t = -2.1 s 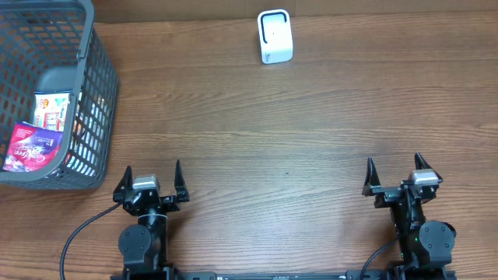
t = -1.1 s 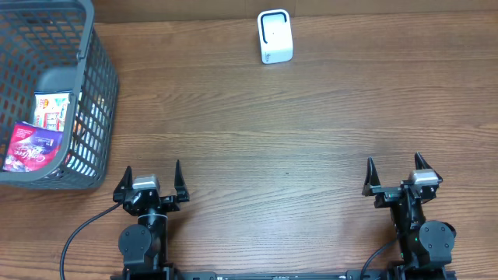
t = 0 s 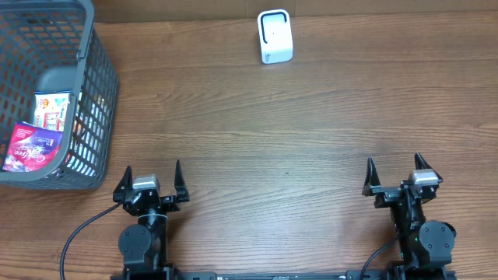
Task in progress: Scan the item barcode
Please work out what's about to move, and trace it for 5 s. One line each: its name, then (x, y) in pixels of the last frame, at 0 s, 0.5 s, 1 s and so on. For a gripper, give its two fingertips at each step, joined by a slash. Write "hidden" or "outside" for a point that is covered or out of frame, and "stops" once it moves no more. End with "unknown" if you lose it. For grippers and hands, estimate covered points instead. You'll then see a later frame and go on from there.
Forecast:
robot's left gripper: (133, 167)/(175, 163) (174, 156)/(199, 166) (153, 166)/(186, 168) (121, 172)/(163, 162) (65, 126)/(118, 101) outside/(8, 69) outside outside/(1, 89) (4, 138)/(29, 103) (29, 146)/(53, 116) (39, 145)/(54, 127)

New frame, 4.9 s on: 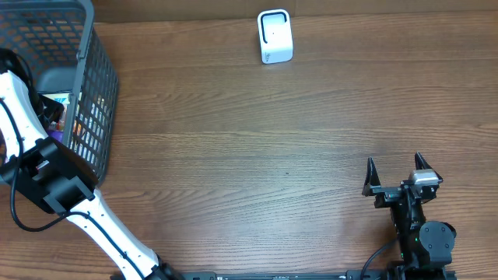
red and purple Carefree pack: (33, 149) (33, 150) (28, 145) (18, 116) (22, 72) (133, 48) (225, 111) (242, 131) (254, 144) stops
robot's left gripper: (38, 145)/(56, 124) (48, 152)/(55, 145) (44, 145)/(44, 145) (16, 104)/(16, 104) outside (164, 35)/(164, 35) (239, 103)/(239, 103) (249, 133)/(261, 133) (218, 89)/(261, 86) (96, 74)/(145, 50) outside

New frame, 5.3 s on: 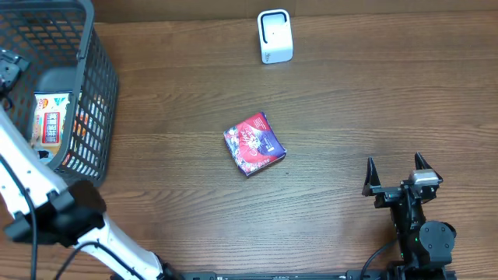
small orange packet: (81, 122) (81, 122) (81, 120) (80, 119) (69, 111) (23, 72) (113, 45) (226, 61) (317, 113) (296, 134) (294, 139)
robot's left gripper: outside/(16, 73) (24, 122)/(52, 98) (57, 136)/(81, 120) (69, 131)/(78, 125) (74, 130)/(74, 130) (23, 86)/(23, 86) (92, 55)/(92, 55) (216, 76)/(216, 76) (304, 123)/(304, 123) (284, 144)/(289, 143) (294, 140)/(308, 139)

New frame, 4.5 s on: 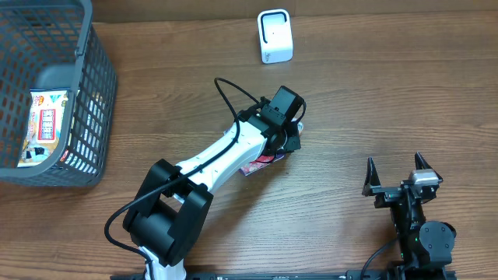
white tube with gold cap: (88, 133) (88, 133) (88, 133) (88, 133) (88, 133) (88, 133) (88, 133) (88, 133) (84, 129) (49, 96) (98, 70)
robot's left gripper: (284, 144)/(289, 143) (294, 140)/(308, 139) (245, 74)/(269, 72) (1, 60)/(49, 23) outside (18, 131)/(50, 102) (58, 135)/(84, 114) (77, 143)/(104, 125) (89, 139)/(90, 139) (63, 100)/(63, 99) (17, 45)/(17, 45)

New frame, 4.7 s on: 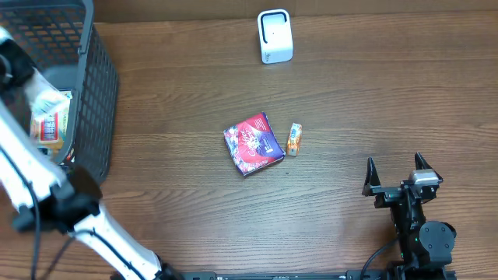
white tube with gold cap: (28, 75) (144, 68) (261, 61) (323, 118) (328, 135) stops
robot's left gripper: (25, 71)/(26, 71) (94, 31)/(94, 31) (274, 75)/(274, 75) (331, 132)/(331, 132) (310, 121)/(335, 119) (259, 49)/(281, 44) (13, 38)/(54, 9) outside/(7, 57) outside/(27, 74) (31, 129)/(63, 110) (54, 143)/(85, 130)

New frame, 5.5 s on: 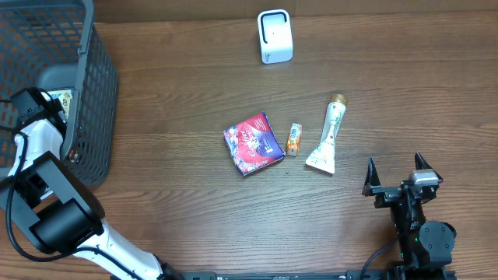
pale yellow printed pouch: (49, 128) (56, 132) (60, 131) (63, 130) (65, 129) (49, 104) (62, 67) (212, 87) (304, 114) (317, 131) (316, 130)
robot's left gripper: (66, 144)/(75, 140) (77, 150)/(77, 150) (68, 113)/(81, 106) (43, 136)/(75, 115) (60, 136)/(71, 128) (51, 123)/(51, 123) (7, 55)/(7, 55) (212, 74)/(212, 74) (304, 119)/(304, 119) (308, 122)/(318, 121) (297, 94)/(314, 93)

